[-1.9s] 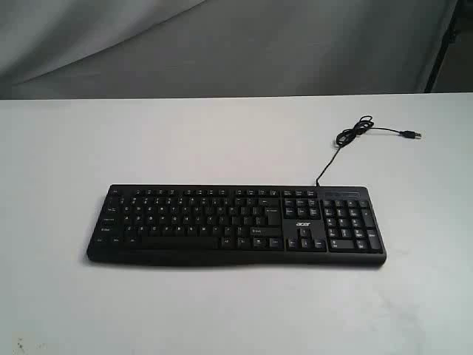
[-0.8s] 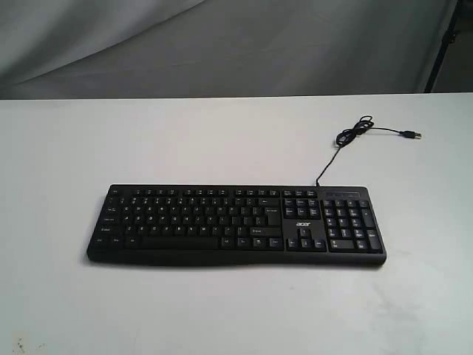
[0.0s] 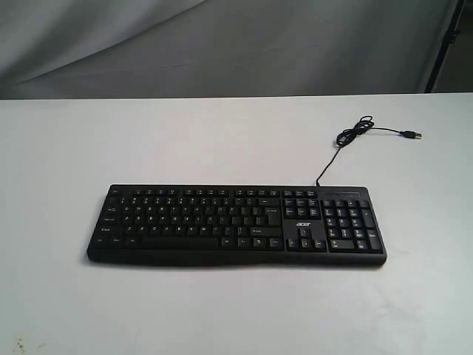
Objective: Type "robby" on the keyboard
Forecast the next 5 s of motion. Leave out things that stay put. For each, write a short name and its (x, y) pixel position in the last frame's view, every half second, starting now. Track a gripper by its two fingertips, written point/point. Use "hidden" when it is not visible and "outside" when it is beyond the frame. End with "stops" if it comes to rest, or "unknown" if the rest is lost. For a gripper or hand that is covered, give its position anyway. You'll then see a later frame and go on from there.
robot's right gripper: outside outside (295, 27)/(295, 27) (193, 160)/(193, 160) (136, 177)/(136, 177) (147, 192)/(147, 192) (154, 192)/(154, 192) (154, 196)/(154, 196) (160, 207)/(160, 207) (159, 201)/(159, 201) (155, 199)/(155, 199)

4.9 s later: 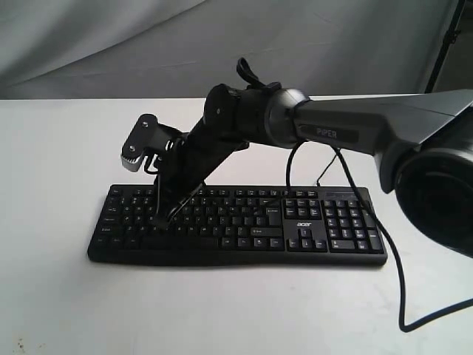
robot's right gripper: (155, 198)/(155, 198) (155, 201)/(155, 201) (155, 201)/(155, 201) (156, 203)/(156, 203) (156, 205)/(156, 205) (151, 195)/(151, 195) (180, 195)/(180, 195) (206, 200)/(206, 200) (215, 203)/(215, 203) (214, 201)/(214, 201) (214, 205)/(214, 205)

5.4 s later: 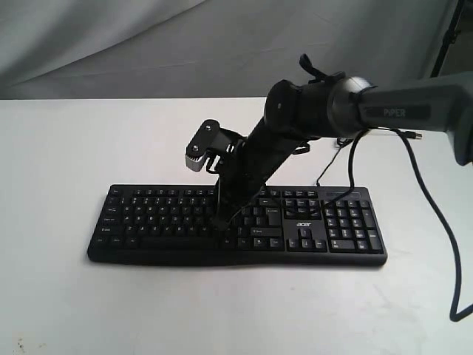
robot's right gripper: (214, 207)/(214, 207) (191, 201)/(191, 201) (170, 223)/(170, 223) (172, 225)/(172, 225) (172, 224)/(172, 224) (169, 215)/(169, 215) (169, 216)/(169, 216) (172, 225)/(172, 225) (167, 203)/(167, 203) (171, 196)/(171, 196) (177, 198)/(177, 198)

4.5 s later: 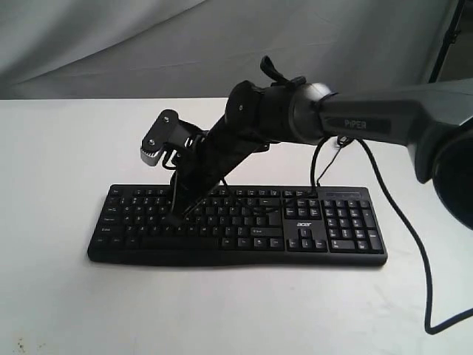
robot's right gripper: (171, 196)/(171, 196) (177, 198)/(177, 198) (180, 202)/(180, 202) (182, 206)/(182, 206) (175, 184)/(175, 184) (177, 164)/(177, 164) (233, 58)/(233, 58) outside outside outside outside

